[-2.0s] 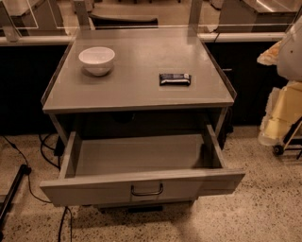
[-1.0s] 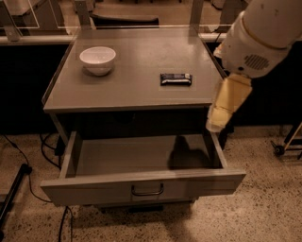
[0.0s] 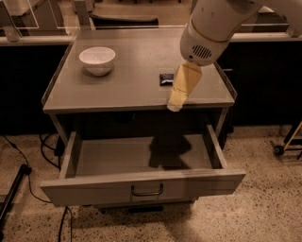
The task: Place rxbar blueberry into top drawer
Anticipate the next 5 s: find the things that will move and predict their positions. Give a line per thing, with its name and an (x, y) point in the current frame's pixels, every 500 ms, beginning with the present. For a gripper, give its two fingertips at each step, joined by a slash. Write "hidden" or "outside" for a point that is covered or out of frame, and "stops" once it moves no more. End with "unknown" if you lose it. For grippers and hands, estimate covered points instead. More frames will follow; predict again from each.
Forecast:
robot gripper: (174, 108)/(183, 47) (180, 107)/(189, 48) (189, 103)/(197, 48) (193, 92)/(202, 46) (193, 88)/(203, 47) (190, 88)/(201, 50) (187, 88)/(200, 53) (184, 89)/(197, 56) (181, 88)/(195, 58) (177, 90)/(192, 61) (174, 92)/(190, 64)

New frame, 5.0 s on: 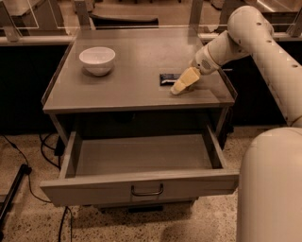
dark blue snack bar: (176, 79) (175, 79) (175, 79) (174, 79) (172, 76) (171, 72) (169, 68) (173, 73) (176, 78) (178, 84) (184, 97)
robot gripper: (174, 92)/(190, 64) (175, 89)/(186, 67) (176, 85)/(183, 71) (175, 82)/(180, 72) (173, 79)/(177, 69) (172, 75)/(175, 66) (171, 71)/(174, 62) (176, 77)/(179, 67) (178, 82)/(181, 72) (180, 89)/(183, 78) (186, 103)/(189, 88)

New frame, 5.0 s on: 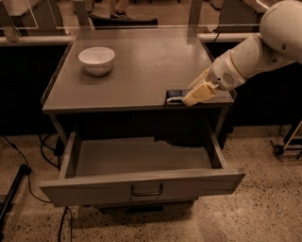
dark blue snack bar: (184, 97) (191, 110) (190, 123) (187, 127) (176, 137) (167, 143) (166, 148) (164, 151) (161, 153) (158, 155) (156, 157)
robot gripper: (186, 103)/(189, 88) (192, 116)/(196, 101) (192, 131)/(194, 115) (188, 135)/(190, 119) (178, 144)/(179, 127) (170, 151)/(171, 134) (169, 155)/(169, 138) (168, 158)/(168, 141) (164, 159)/(164, 143) (160, 160)/(161, 145) (158, 163)/(159, 147)

